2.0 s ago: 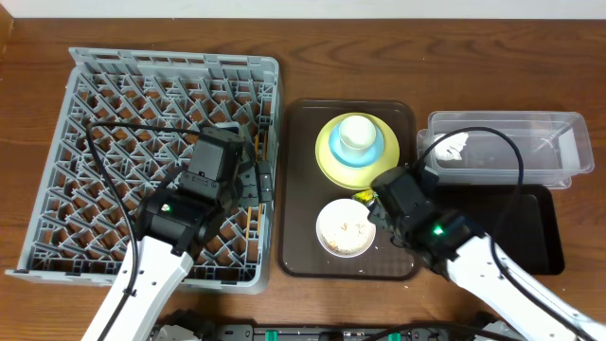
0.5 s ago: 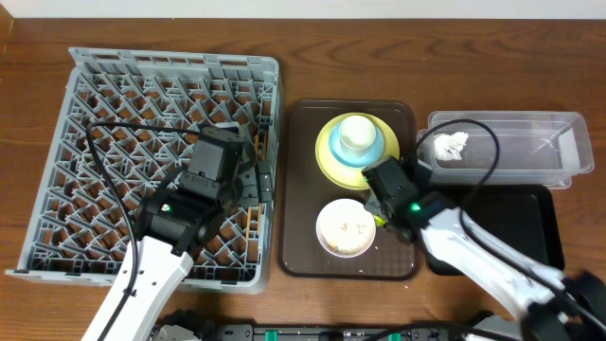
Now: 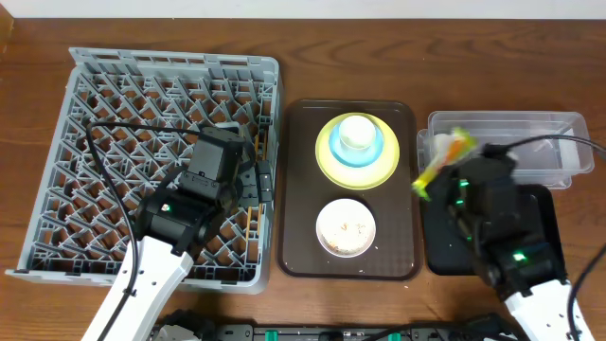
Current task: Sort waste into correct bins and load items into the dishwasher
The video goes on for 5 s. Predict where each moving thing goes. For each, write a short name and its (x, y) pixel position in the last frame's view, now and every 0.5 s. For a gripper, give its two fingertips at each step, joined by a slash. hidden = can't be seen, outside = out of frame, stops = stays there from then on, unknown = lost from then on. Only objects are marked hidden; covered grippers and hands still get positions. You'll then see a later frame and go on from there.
yellow snack wrapper: (443, 163) (503, 152) (490, 154) stops
white bowl: (346, 227) (346, 227) (346, 227) (346, 227) (346, 227) (346, 227) (346, 227) (359, 223) (360, 222) (363, 224) (376, 233)
rice and food scraps: (346, 230) (346, 230) (346, 230) (346, 230) (346, 230) (346, 230) (346, 230) (359, 225) (360, 224) (363, 226) hidden
robot's right gripper: (451, 166)/(451, 166) (497, 135)/(512, 155) (480, 150)/(518, 182) (455, 168)/(497, 190) (406, 200)/(420, 205) (338, 230)/(349, 230) (313, 250)/(327, 244) (340, 247)/(346, 243) (341, 245)/(345, 243) (344, 247)/(348, 245) (351, 251)/(351, 251)

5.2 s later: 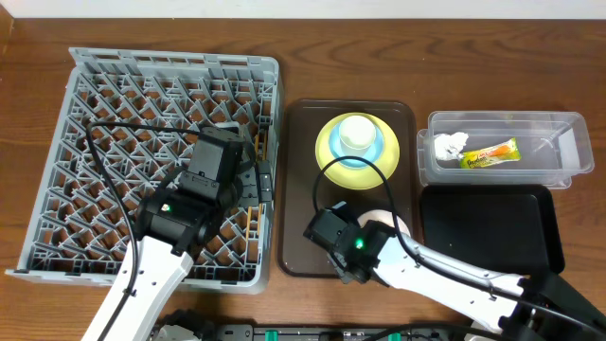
white bowl: (383, 237) (433, 215) (472, 204) (494, 209) (497, 214) (501, 210) (511, 200) (520, 185) (518, 149) (490, 95) (411, 61)
robot's right gripper: (357, 254)/(357, 254) (385, 209)/(385, 209) (465, 189)/(465, 189) (481, 203)/(481, 203) (501, 209)/(501, 209) (508, 204)/(508, 204) (518, 198)/(518, 198) (533, 176)/(533, 176) (512, 160)/(512, 160) (509, 77)/(509, 77) (385, 52)/(385, 52)

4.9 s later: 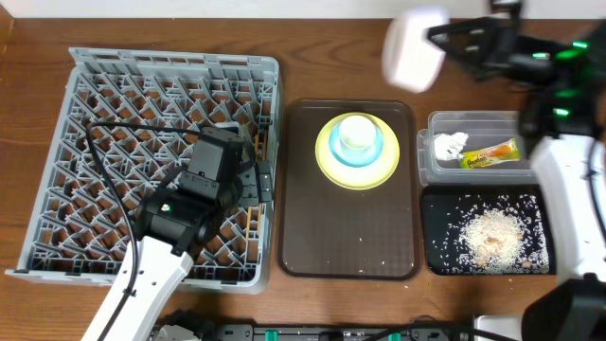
white bowl: (415, 49) (394, 108) (374, 167) (355, 214) (348, 214) (351, 215) (351, 215) (351, 215) (347, 216) (336, 220) (317, 188)
robot's left gripper: (217, 173)/(265, 171) (217, 173)/(265, 170) (217, 173)/(265, 170) (217, 173)/(265, 170) (217, 173)/(265, 171) (270, 184)/(313, 187) (318, 197)/(361, 207) (372, 230)/(378, 233) (370, 230)/(379, 236) (364, 230)/(365, 231) (363, 209)/(365, 209)
robot's right gripper: (417, 40)/(417, 40) (346, 137)/(346, 137) (344, 208)/(344, 208) (325, 220)/(345, 215) (360, 186)/(401, 182) (471, 185)/(523, 207) stops

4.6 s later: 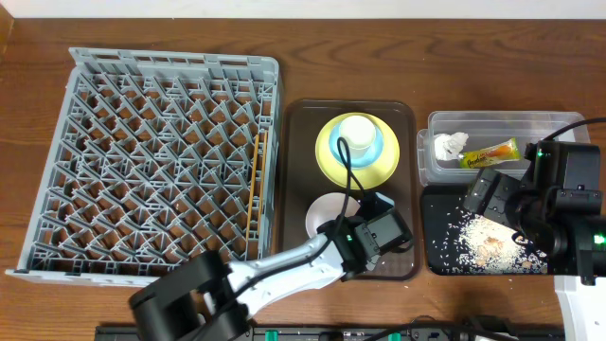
white bowl: (334, 221) (313, 179) (272, 129) (249, 115) (236, 114) (231, 126) (238, 145) stops
robot's left gripper: (362, 232)/(363, 233) (356, 199)/(358, 199) (270, 115)/(270, 115) (249, 96)/(249, 96) (220, 101)/(216, 85) (197, 100)/(191, 85) (196, 101)/(189, 86) (199, 66)/(197, 58) (277, 111)/(291, 89) (338, 119)/(382, 135) (370, 136)/(390, 150)

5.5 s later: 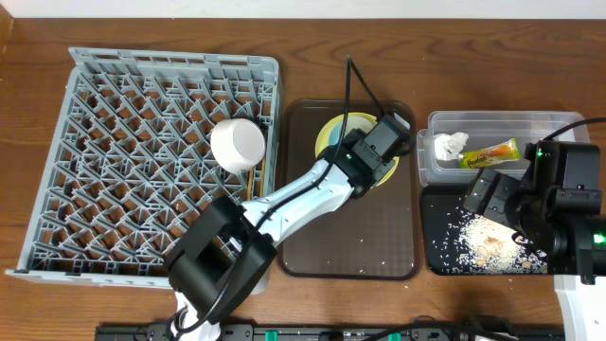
white cup: (357, 134) (354, 136) (315, 156) (275, 176) (250, 185) (236, 182) stops
robot's left gripper: (363, 139)/(375, 149) (368, 141)/(370, 142) (307, 126)/(309, 127) (252, 162)/(253, 162) (235, 171)/(236, 171) (219, 179)/(219, 178) (192, 207)/(206, 182) (168, 206)/(186, 180) (218, 170)/(222, 166) (247, 165)/(248, 164) (230, 165)/(231, 164)

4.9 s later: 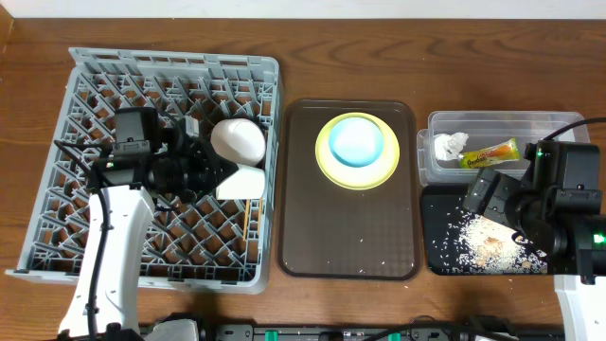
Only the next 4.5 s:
white cup: (240, 183) (225, 184) (211, 186) (212, 186) (217, 189) (216, 189) (216, 189) hidden hidden (216, 189)
light blue bowl: (356, 143) (356, 143) (356, 143) (356, 143) (356, 143) (356, 143) (356, 143) (359, 140) (336, 165) (329, 173)
yellow plate: (357, 151) (357, 151) (357, 151) (357, 151) (357, 151) (357, 151) (357, 151) (357, 151) (331, 179) (325, 189)
robot's left gripper: (233, 167)/(234, 166) (211, 180)/(212, 179) (193, 180)/(194, 179) (212, 176)/(213, 175) (204, 188)/(206, 186) (230, 141)/(235, 140) (318, 162)/(319, 162) (335, 164)/(337, 164) (299, 204)/(301, 204) (294, 193)/(300, 194)

